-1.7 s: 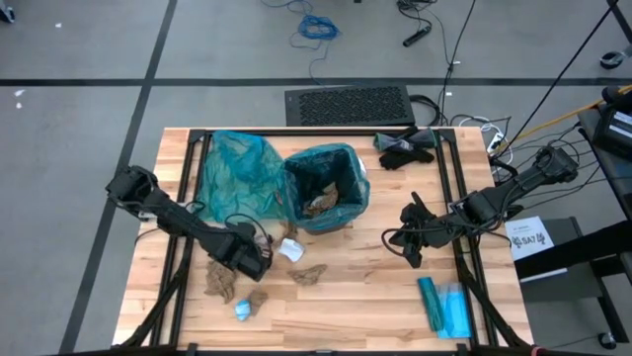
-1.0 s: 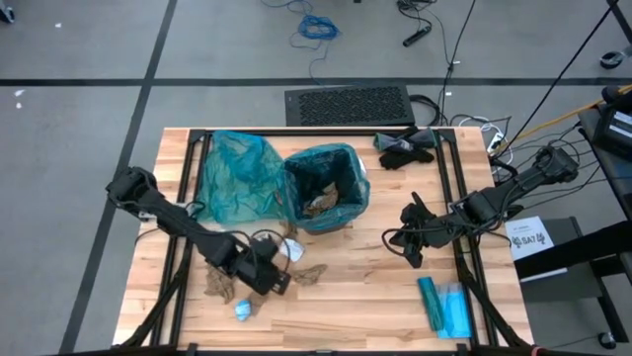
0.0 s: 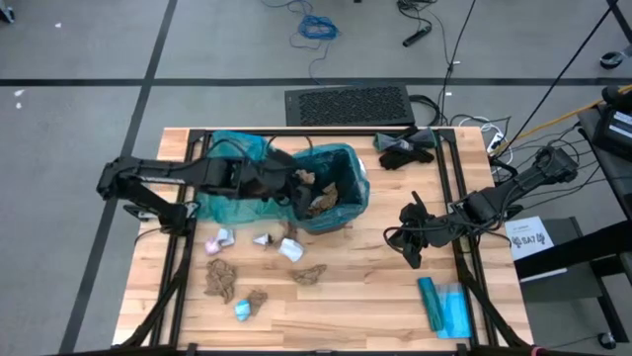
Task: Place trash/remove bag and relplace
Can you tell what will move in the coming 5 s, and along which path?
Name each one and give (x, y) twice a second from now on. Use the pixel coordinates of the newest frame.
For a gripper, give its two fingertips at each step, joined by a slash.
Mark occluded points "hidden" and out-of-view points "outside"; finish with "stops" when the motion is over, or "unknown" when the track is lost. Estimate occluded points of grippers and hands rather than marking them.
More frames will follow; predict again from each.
crumpled brown paper: (304, 178) (307, 187) (310, 195) (310, 200) stops
small white paper scrap: (262, 239) (262, 239) (262, 239) hidden hidden hidden hidden hidden hidden (286, 229) (296, 221)
large white paper wad: (291, 250) (291, 250) (291, 250) (291, 250) (291, 250) (291, 250) (293, 252) (297, 254) (304, 257) stops
robot's left gripper: (310, 183)/(313, 185) (309, 181)/(314, 186) (308, 187)/(310, 194) (285, 206)/(287, 212) (265, 222)/(268, 227) (254, 236)/(259, 242) (253, 231)/(259, 239) (268, 257)/(269, 258) (265, 276)/(265, 276) (284, 212)/(284, 212) (307, 185)/(309, 188)

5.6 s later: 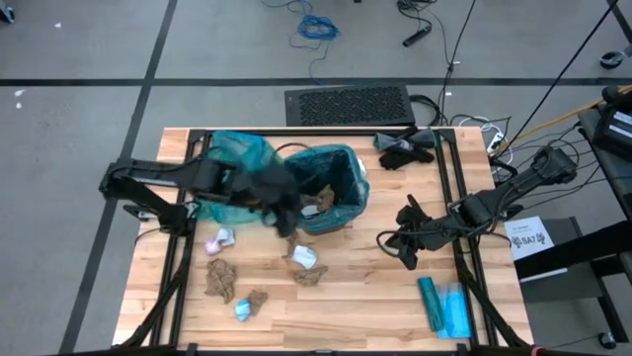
trash bin with teal liner: (324, 188) (324, 188) (324, 188) (323, 185) (323, 181) (322, 178) (327, 178) (334, 179) (339, 180) stops
loose teal plastic bag: (240, 178) (240, 178) (240, 178) (240, 178) (240, 178) (240, 178) (242, 181) (245, 186) (248, 189) stops
crumpled brown paper: (310, 203) (310, 203) (310, 203) (310, 197) (309, 191) (309, 184) (314, 186) (321, 190) (326, 194) stops
small white paper scrap: (309, 211) (309, 211) (309, 211) (308, 205) (307, 199) (305, 192) (312, 195) (320, 199) (327, 203) stops
large white paper wad: (304, 257) (304, 257) (304, 257) (304, 257) (304, 257) (304, 257) (308, 262) (314, 269) (318, 274) stops
twisted brown paper strip: (290, 244) (289, 242) (289, 241) (290, 238) (292, 236) (294, 234) (299, 239) (304, 246) (308, 251) stops
tapered brown paper wad: (308, 276) (308, 276) (308, 276) (308, 276) (308, 276) (308, 276) (311, 281) (315, 287) (318, 292) stops
crumpled white paper: (225, 237) (225, 237) (225, 237) (225, 237) (225, 237) (225, 237) (226, 242) (228, 248) (229, 253) stops
robot's left gripper: (299, 201)/(302, 207) (263, 208)/(268, 213) (259, 224)/(266, 232) (279, 237)/(284, 246) (275, 229)/(281, 237) (283, 220)/(289, 227) (300, 249)/(300, 249) (304, 255)/(304, 255) (310, 254)/(310, 254) (304, 217)/(304, 217) (283, 233)/(283, 233)
robot's right gripper: (386, 243)/(386, 243) (385, 245)/(385, 245) (386, 246)/(386, 246) (385, 249)/(385, 249) (383, 249)/(383, 249) (383, 249)/(383, 249) (382, 244)/(382, 244) (382, 245)/(382, 245) (382, 245)/(382, 245) (381, 248)/(381, 248) (366, 271)/(366, 271)

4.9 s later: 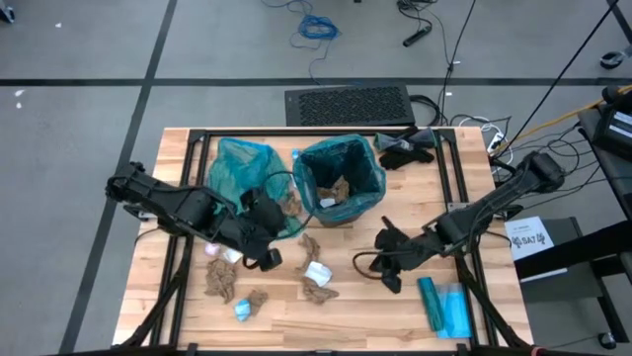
large white paper wad: (318, 274) (318, 274) (316, 274) (322, 262) (328, 250) (333, 208) (329, 160) hidden hidden (338, 189) (338, 189)
robot's left gripper: (286, 229)/(286, 229) (273, 264)/(273, 264) (260, 277)/(260, 277) (259, 283)/(259, 283) (257, 284)/(257, 284) (257, 283)/(257, 283) (263, 276)/(263, 276) (268, 257)/(268, 257) (260, 234)/(260, 234) (248, 222)/(248, 222) (247, 222)/(247, 222)
robot's right gripper: (370, 268)/(370, 268) (339, 270)/(339, 270) (310, 286)/(312, 277) (312, 287)/(316, 276) (328, 286)/(328, 286) (335, 221)/(335, 221) (334, 174)/(334, 174) (336, 175)/(340, 171) (337, 201)/(342, 193) (348, 253)/(353, 244) (317, 263)/(322, 255)

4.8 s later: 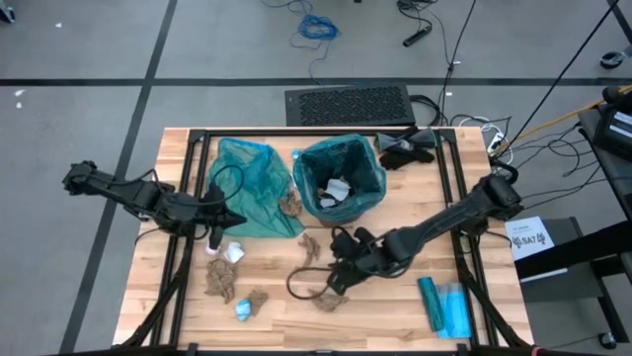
crumpled brown paper: (326, 194) (323, 190) (320, 185) (319, 182) (319, 182) hidden (319, 182) hidden hidden hidden hidden
small white paper scrap: (327, 203) (324, 200) (321, 195) (320, 192) (320, 192) hidden (320, 192) stops
twisted brown paper strip: (308, 252) (305, 249) (297, 245) (294, 242) (300, 236) (316, 183) (322, 166) (324, 179) stops
robot's left gripper: (248, 221)/(248, 221) (244, 226)/(244, 226) (241, 228)/(241, 228) (240, 228)/(240, 228) (241, 227)/(241, 227) (241, 227)/(241, 227) (241, 227)/(241, 227) (241, 225)/(241, 225) (242, 224)/(242, 224) (240, 230)/(240, 230) (239, 234)/(239, 234)
robot's right gripper: (329, 263)/(335, 255) (309, 253)/(314, 246) (300, 250)/(303, 245) (305, 254)/(305, 254) (317, 249)/(317, 249) (330, 181)/(330, 181) (336, 165)/(340, 163) (337, 187)/(341, 182) (341, 246)/(343, 239) (326, 288)/(331, 278) (323, 303)/(328, 289)

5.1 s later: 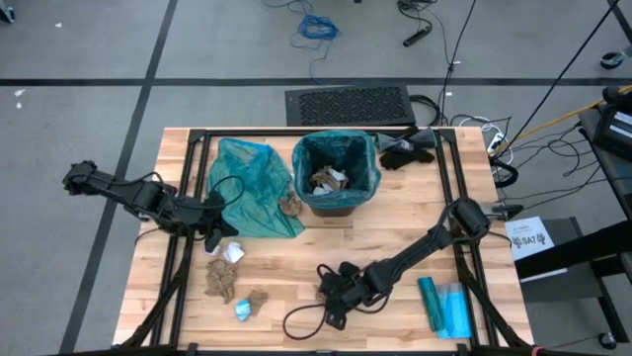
tapered brown paper wad: (327, 296) hidden hidden hidden (346, 153) (339, 160) (327, 177) stops
robot's left gripper: (239, 234)/(239, 234) (239, 234)/(239, 234) (239, 234)/(239, 234) (246, 224)/(246, 224) (258, 220)/(258, 220) (265, 221)/(265, 221) (265, 225)/(265, 225) (265, 224)/(268, 227) (257, 218)/(259, 224) (225, 232)/(226, 239) (231, 266)/(231, 275)
robot's right gripper: (325, 305)/(330, 292) (348, 303)/(348, 303) (356, 264)/(356, 264) (357, 188)/(357, 188) (347, 156)/(349, 152) (345, 155)/(350, 147) (341, 160)/(346, 152) (349, 163)/(354, 154) (382, 191)/(387, 183) (377, 245)/(383, 238) (374, 268)/(379, 260)

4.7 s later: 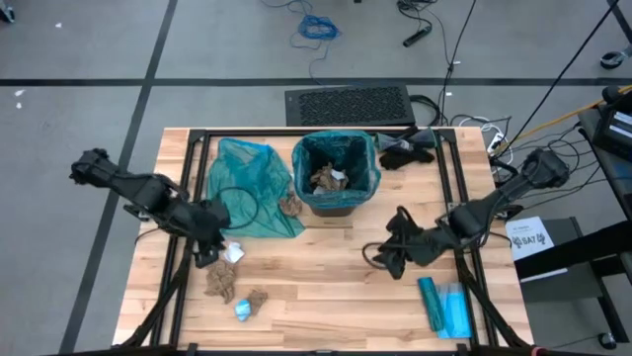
blue and white paper ball: (243, 310) (243, 310) hidden hidden hidden hidden hidden (296, 175) (313, 159) hidden hidden
robot's left gripper: (225, 243)/(226, 250) (242, 278)/(244, 286) (246, 305)/(251, 311) (240, 308)/(246, 311) (256, 333)/(257, 333) (245, 305)/(245, 305) (266, 233)/(266, 233) (297, 174)/(297, 174) (313, 156)/(313, 157) (317, 160)/(319, 164) (292, 168)/(296, 174)
robot's right gripper: (373, 258)/(378, 250) (374, 270)/(379, 261) (375, 271)/(379, 262) (375, 273)/(379, 263) (375, 273)/(379, 263) (374, 272)/(377, 262) (376, 264)/(379, 255) (373, 257)/(379, 249) (370, 259)/(377, 252) stops

